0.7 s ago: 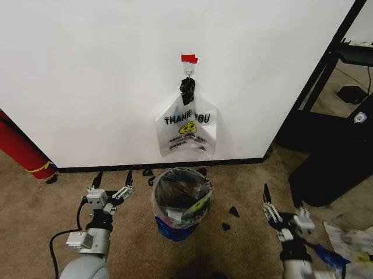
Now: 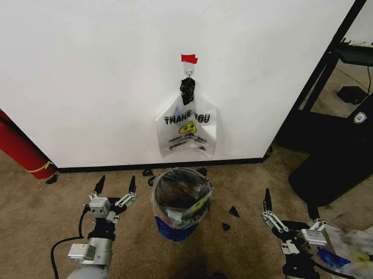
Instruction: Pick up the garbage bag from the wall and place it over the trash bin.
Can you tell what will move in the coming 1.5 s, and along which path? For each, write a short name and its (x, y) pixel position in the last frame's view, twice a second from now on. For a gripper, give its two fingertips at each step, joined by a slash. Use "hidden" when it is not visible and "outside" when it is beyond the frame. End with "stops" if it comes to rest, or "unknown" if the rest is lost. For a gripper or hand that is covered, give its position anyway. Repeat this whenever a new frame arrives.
robot's right gripper: (303, 196)/(269, 191) (304, 189)/(268, 186) (300, 187)/(264, 185) unknown

